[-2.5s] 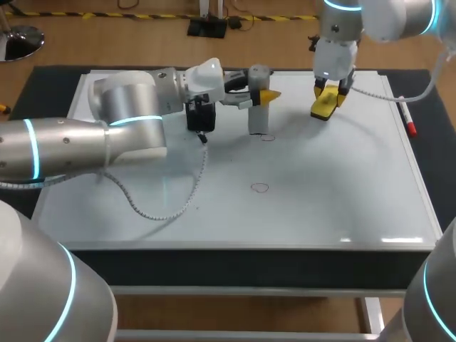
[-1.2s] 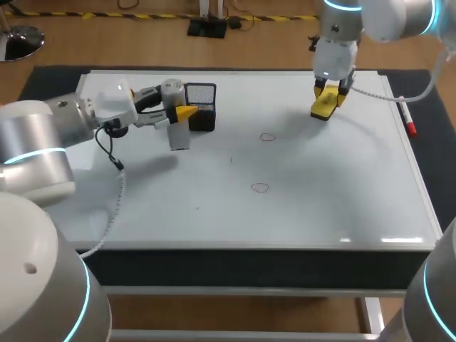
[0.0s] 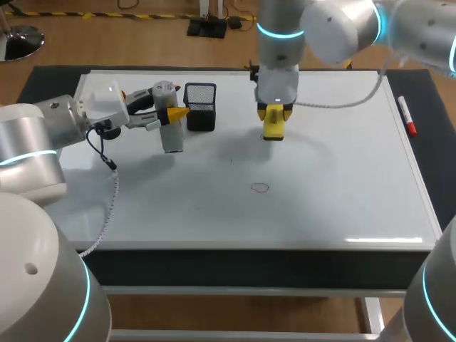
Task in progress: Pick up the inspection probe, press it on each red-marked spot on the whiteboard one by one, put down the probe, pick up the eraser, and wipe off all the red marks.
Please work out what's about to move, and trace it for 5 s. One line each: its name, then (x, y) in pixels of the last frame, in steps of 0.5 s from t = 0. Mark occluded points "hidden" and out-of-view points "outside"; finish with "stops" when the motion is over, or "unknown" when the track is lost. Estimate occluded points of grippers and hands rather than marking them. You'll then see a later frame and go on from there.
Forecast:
grey inspection probe: (168, 117) (168, 117) (168, 117) (168, 117) (168, 117) (168, 117) (168, 117) (186, 123) (214, 132) (249, 141) (257, 146)
yellow whiteboard eraser: (274, 121) (269, 129) (266, 134) (273, 133) (284, 125) (297, 113) (307, 105) stops
robot's left gripper: (178, 98) (178, 98) (178, 98) (178, 98) (178, 98) (178, 98) (178, 98) (185, 100) (231, 117) (266, 125) (273, 131)
robot's right gripper: (275, 117) (267, 129) (265, 131) (272, 131) (287, 126) (294, 117) (310, 101) stops

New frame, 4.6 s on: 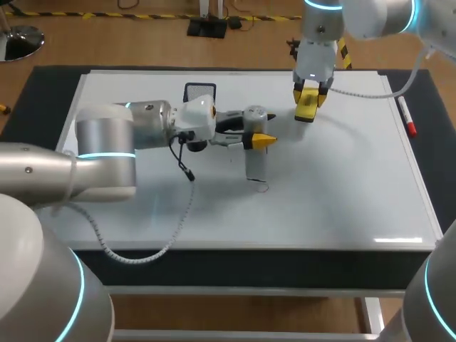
grey inspection probe: (256, 143) (257, 147) (259, 150) (260, 153) (260, 154) (234, 141) (191, 130) (161, 128) (152, 130) stops
yellow whiteboard eraser: (308, 104) (308, 104) (308, 104) (308, 104) (308, 104) (308, 104) (308, 104) (304, 106) (291, 121) (271, 162) (257, 186)
robot's left gripper: (270, 125) (275, 132) (275, 135) (274, 138) (275, 140) (256, 127) (202, 113) (163, 113) stops
robot's right gripper: (310, 101) (310, 101) (310, 101) (310, 101) (310, 101) (310, 101) (310, 101) (310, 101) (291, 116) (270, 158) (256, 181)

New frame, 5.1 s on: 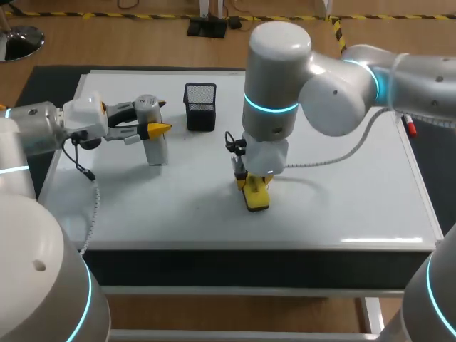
yellow whiteboard eraser: (254, 190) (257, 188) (269, 182) (262, 183) (249, 185) (241, 187) (253, 186) (270, 180) (281, 169) (290, 157) (286, 142)
robot's right gripper: (254, 183) (255, 185) (268, 178) (280, 173) (252, 171) (239, 182) (252, 182) (271, 176) (285, 164) (291, 150) (286, 137)

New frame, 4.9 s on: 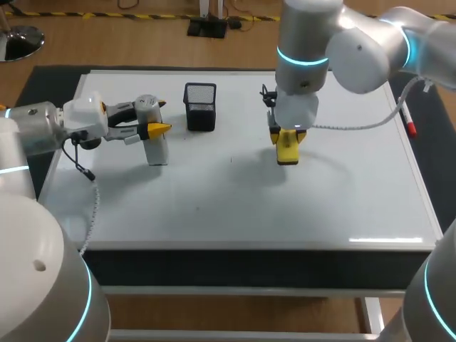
grey inspection probe: (152, 130) (152, 130) (152, 130) (152, 130) (152, 130) (152, 130) (152, 130) (152, 130) (154, 124) (161, 93) (167, 62)
yellow whiteboard eraser: (287, 145) (279, 127) (276, 110) (277, 108) (281, 109) stops
robot's left gripper: (161, 113) (161, 113) (161, 113) (161, 113) (161, 113) (161, 113) (161, 113) (161, 113) (161, 113) (168, 93) (178, 43)
robot's right gripper: (287, 140) (276, 124) (276, 106) (277, 103) (282, 106) (289, 100) (308, 84) (320, 65) stops

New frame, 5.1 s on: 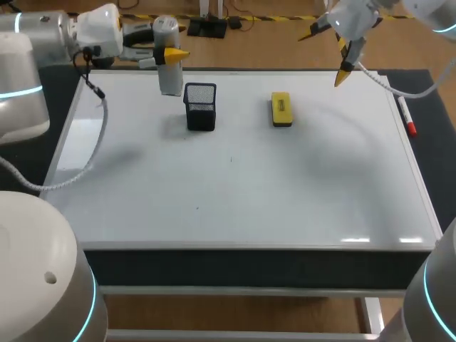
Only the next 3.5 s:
grey inspection probe: (169, 56) (188, 57) (195, 63) (197, 69) (197, 75) (197, 81) (198, 85) (200, 88)
robot's left gripper: (181, 38) (201, 41) (205, 45) (208, 51) (207, 58) (205, 63) (207, 68) (210, 71)

